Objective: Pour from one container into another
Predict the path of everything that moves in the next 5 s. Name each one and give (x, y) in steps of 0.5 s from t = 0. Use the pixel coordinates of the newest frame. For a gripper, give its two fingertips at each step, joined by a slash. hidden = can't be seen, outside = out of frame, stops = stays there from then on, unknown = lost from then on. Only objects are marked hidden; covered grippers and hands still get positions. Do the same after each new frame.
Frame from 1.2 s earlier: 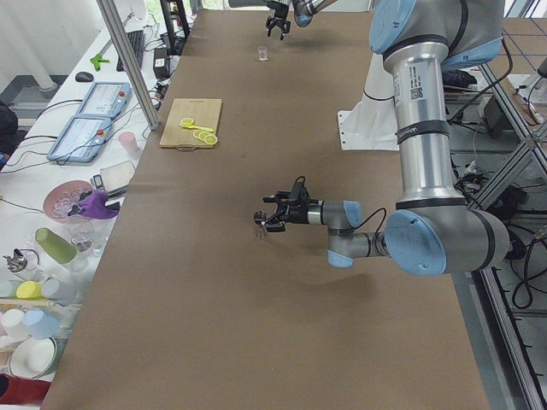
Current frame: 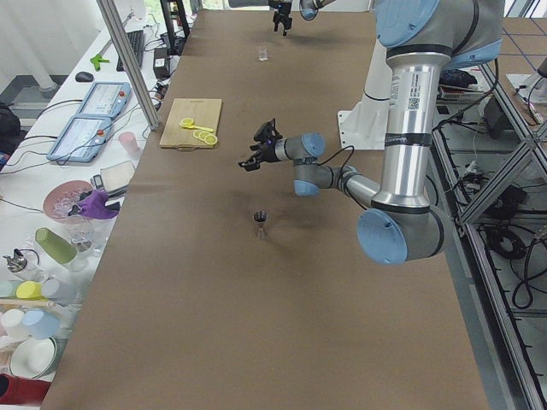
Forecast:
robot's left gripper: (239, 164)/(250, 150) (228, 142)/(239, 130) (211, 135)/(223, 125) (192, 146)/(206, 135) (153, 173)/(175, 163) (167, 231)/(188, 210) (225, 274)/(237, 245) (255, 315)/(261, 283) (258, 325)/(265, 292) (256, 319)/(262, 286) (251, 318)/(259, 286)
robot's right gripper: (284, 36)/(275, 32) (280, 35)/(274, 30) (281, 24)/(277, 18) (287, 9)/(283, 1) (292, 3)/outside (291, 3)/outside (288, 7)/outside (289, 8)/(285, 1) (290, 5)/outside stops

